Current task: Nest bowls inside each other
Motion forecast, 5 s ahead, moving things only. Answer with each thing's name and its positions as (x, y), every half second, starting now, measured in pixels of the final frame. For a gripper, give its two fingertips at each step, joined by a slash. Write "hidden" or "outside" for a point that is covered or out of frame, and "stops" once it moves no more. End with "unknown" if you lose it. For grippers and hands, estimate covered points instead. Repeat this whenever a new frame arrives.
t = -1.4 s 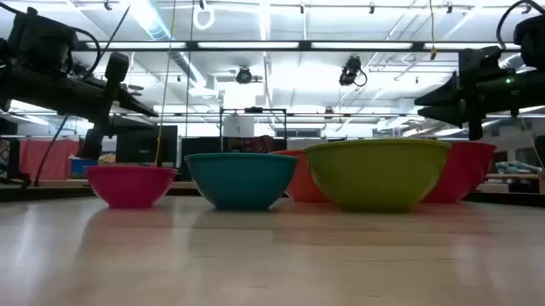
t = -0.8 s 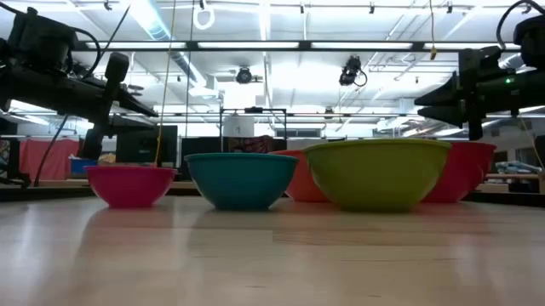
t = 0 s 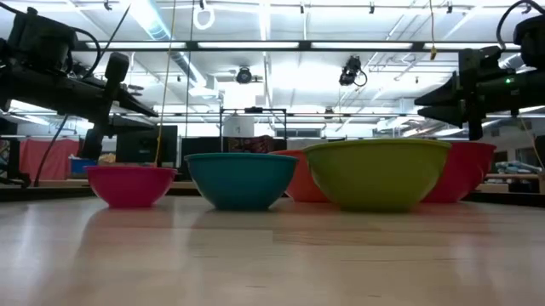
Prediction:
robot's left gripper: (153, 126)/(157, 115) (153, 126)/(157, 115) (153, 126)/(157, 115) (156, 115)/(159, 104) (149, 58)/(147, 45) (144, 68)/(143, 57) (179, 75)/(181, 63) (193, 66)/(198, 53) (196, 60)/(200, 46) stops
robot's right gripper: (415, 104)/(418, 113) (415, 104)/(418, 113) (415, 104)/(418, 113) (415, 104)/(418, 113) (421, 63)/(421, 77) (411, 52)/(411, 65) (370, 64)/(374, 74) (347, 88)/(350, 94) (315, 116)/(317, 119) (307, 159)/(308, 157) (305, 167)/(305, 167)

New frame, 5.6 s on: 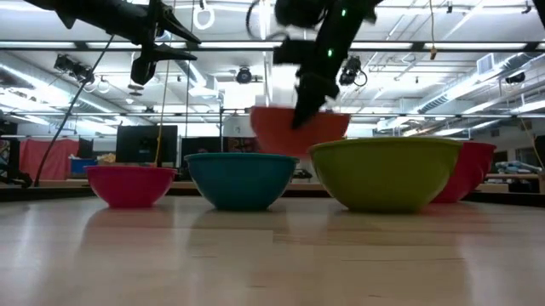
orange bowl: (300, 132) (372, 108) (421, 144) hidden hidden hidden hidden hidden hidden hidden hidden
robot's left gripper: (196, 58)/(200, 44) (196, 58)/(200, 44) (196, 60)/(200, 45) (196, 60)/(200, 45) (196, 60)/(200, 46) (196, 60)/(200, 45) (198, 54)/(201, 39) (199, 43)/(201, 27) stops
robot's right gripper: (295, 123)/(295, 123) (383, 112)/(384, 111) (413, 152)/(414, 152) (404, 157)/(406, 157) (402, 136)/(408, 136) (377, 90)/(383, 96) (331, 53)/(336, 66) (332, 100)/(334, 110) (386, 127)/(393, 130) (426, 144)/(439, 147) (430, 175)/(439, 176)

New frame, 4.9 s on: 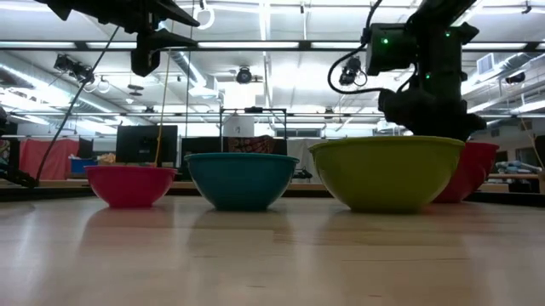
lime green bowl: (387, 173) (397, 175) (372, 95) (395, 116) (419, 136) hidden hidden hidden hidden hidden hidden
robot's right gripper: (429, 173)/(441, 175) (428, 167)/(430, 167) (405, 104)/(407, 105) (435, 108)/(437, 109) (458, 128)/(460, 128) (470, 140)/(473, 140) (467, 148)/(473, 148) (476, 149)/(490, 147) (476, 139)/(491, 138) (445, 136)/(457, 136) (372, 102)/(380, 108)

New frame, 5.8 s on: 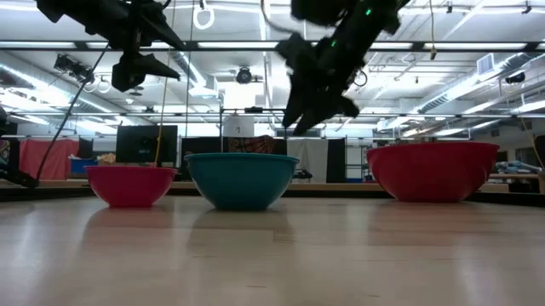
teal bowl: (242, 181) (252, 182) (280, 163) (343, 119) (414, 120) (435, 145) hidden hidden hidden hidden hidden
robot's left gripper: (179, 76)/(186, 51) (177, 71)/(182, 43) (179, 71)/(185, 44) (180, 74)/(188, 48) (186, 67)/(194, 41) (190, 62)/(196, 35) (190, 61)/(196, 34) (182, 71)/(188, 45) (125, 146)/(138, 134) (108, 164)/(121, 157) (71, 158)/(81, 155)
robot's right gripper: (285, 127)/(296, 134) (277, 185)/(290, 190) (310, 174)/(313, 175) (364, 112)/(365, 113) (452, 127)/(454, 127) (448, 146)/(456, 147) (434, 150)/(459, 153) (372, 92)/(389, 102) (307, 92)/(321, 106) (262, 84)/(275, 99) (265, 84)/(277, 99)

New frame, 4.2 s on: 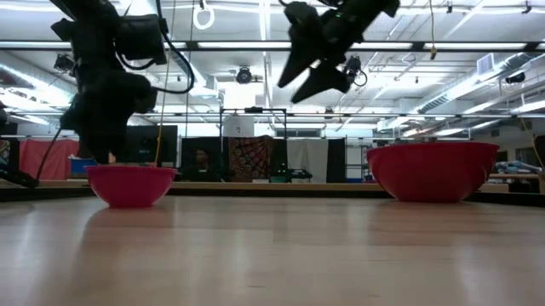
small pink bowl: (130, 186) (130, 186) (130, 186) (190, 187) (205, 187) (205, 187) (220, 187) (239, 186) (311, 146) (383, 117) (428, 145)
robot's left gripper: (107, 162)/(121, 155) (97, 158)/(109, 152) (75, 168)/(83, 167) (154, 174)/(166, 166) (185, 142)/(196, 128) (184, 99)/(191, 78) (172, 79)/(177, 52) (171, 77)/(176, 50) (171, 77)/(176, 50) (176, 78)/(181, 52) (181, 73)/(186, 46)
robot's right gripper: (281, 87)/(294, 102) (266, 85)/(279, 100) (263, 82)/(275, 96) (277, 93)/(287, 107) (255, 99)/(268, 114) (228, 153)/(244, 163) (236, 185)/(243, 187) (254, 180)/(255, 181) (302, 118)/(303, 119) (401, 115)/(403, 116) (449, 143)/(452, 144)

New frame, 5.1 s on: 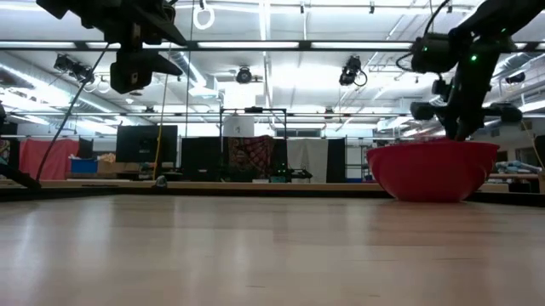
robot's left gripper: (182, 73)/(187, 46) (183, 72)/(189, 45) (183, 72)/(189, 45) (180, 81)/(186, 57) (156, 49)/(159, 29) (140, 27)/(141, 7) (146, 32)/(147, 11) (140, 44)/(139, 23) (148, 71)/(146, 49) (149, 67)/(145, 44) (149, 67)/(145, 44)
robot's right gripper: (449, 148)/(452, 149) (428, 163)/(443, 164) (440, 158)/(462, 158) (372, 93)/(386, 104) (382, 58)/(387, 73) (407, 77)/(409, 89) (408, 102)/(410, 114) (408, 80)/(408, 91) (414, 55)/(412, 62) (418, 27)/(417, 28) (420, 24)/(420, 24)

